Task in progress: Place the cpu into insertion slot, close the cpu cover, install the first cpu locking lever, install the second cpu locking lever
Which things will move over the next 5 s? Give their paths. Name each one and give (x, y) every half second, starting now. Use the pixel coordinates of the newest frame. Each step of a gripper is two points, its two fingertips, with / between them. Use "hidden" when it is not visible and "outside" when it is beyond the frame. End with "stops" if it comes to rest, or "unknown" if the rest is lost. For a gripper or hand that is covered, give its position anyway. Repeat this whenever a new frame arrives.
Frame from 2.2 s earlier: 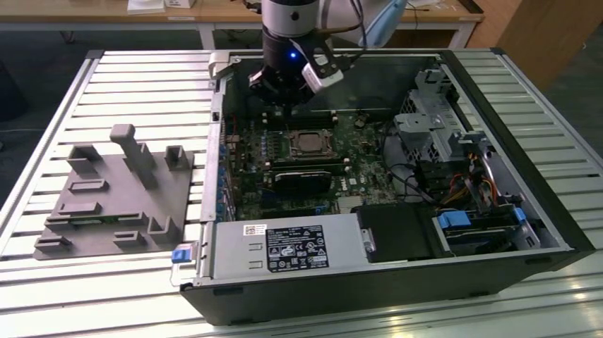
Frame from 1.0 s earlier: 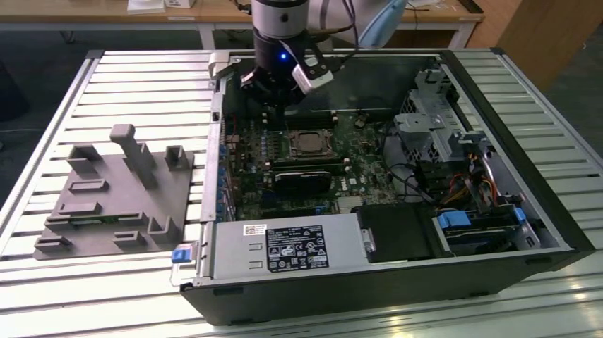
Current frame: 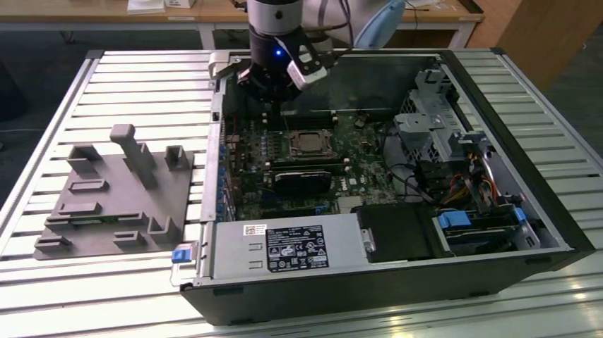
first metal cpu locking lever: (285, 123) (285, 123) (288, 122) (293, 121) (302, 123) stops
gripper: (277, 121)/(276, 122) (277, 120)/(277, 120) (283, 119)/(282, 119) (292, 119)/(292, 119) (298, 119)/(298, 119) (298, 117)/(298, 117) (300, 119)/(300, 119) (303, 121)/(303, 121) (305, 122)/(305, 122) stops

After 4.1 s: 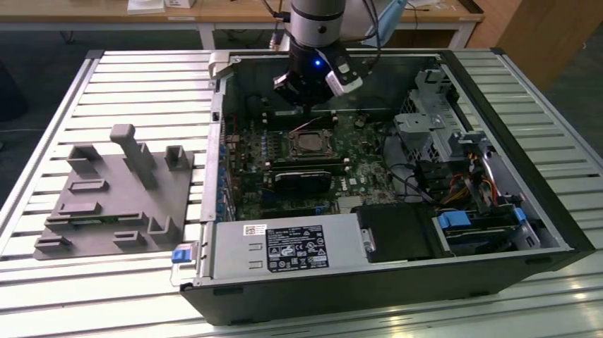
gripper: (305, 122)/(305, 122) (306, 123)/(306, 123) (308, 124)/(308, 124) (310, 124)/(310, 124) (311, 125)/(311, 125) (313, 125)/(313, 125) (314, 126)/(314, 126) (314, 128)/(314, 128) stops

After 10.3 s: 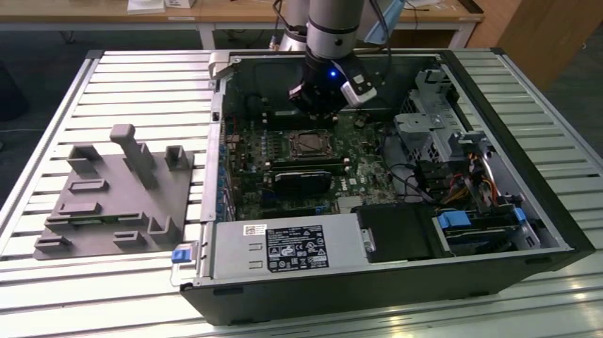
gripper: (317, 131)/(317, 131) (317, 132)/(317, 132) (317, 132)/(317, 132) (318, 130)/(317, 130) (318, 125)/(318, 125) (319, 118)/(319, 118) (320, 121)/(320, 121) (321, 127)/(321, 127) (321, 129)/(321, 129) stops

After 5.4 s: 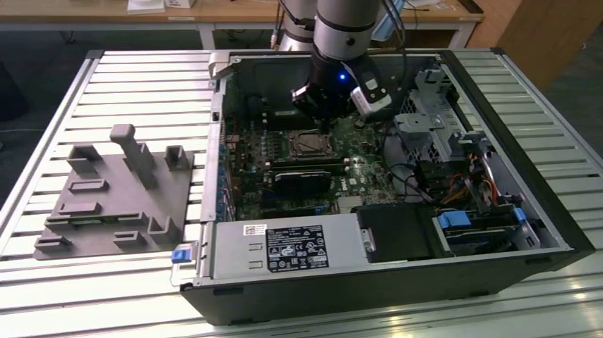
gripper: (323, 136)/(322, 136) (323, 138)/(323, 138) (323, 141)/(323, 141) (324, 143)/(323, 143) (323, 146)/(323, 146) (322, 149)/(322, 149) (319, 152)/(319, 152) (311, 153)/(311, 153) (309, 155)/(309, 155) (307, 157)/(307, 157) (303, 157)/(303, 157)

